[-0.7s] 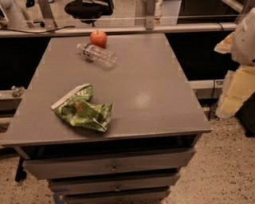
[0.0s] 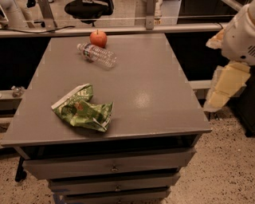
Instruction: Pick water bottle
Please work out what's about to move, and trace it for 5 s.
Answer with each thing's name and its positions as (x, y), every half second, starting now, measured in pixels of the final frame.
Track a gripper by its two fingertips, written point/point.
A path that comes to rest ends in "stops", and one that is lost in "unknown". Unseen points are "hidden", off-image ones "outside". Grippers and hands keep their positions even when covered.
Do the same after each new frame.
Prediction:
robot gripper: (208, 109)/(208, 44) (170, 91)/(176, 35) (141, 80)/(153, 32) (125, 76)/(140, 32) (120, 77)/(137, 37) (114, 76)/(132, 43) (106, 71)/(123, 48) (100, 67)/(115, 51) (96, 65)/(111, 51) (95, 63)/(107, 51) (98, 61)/(107, 50)

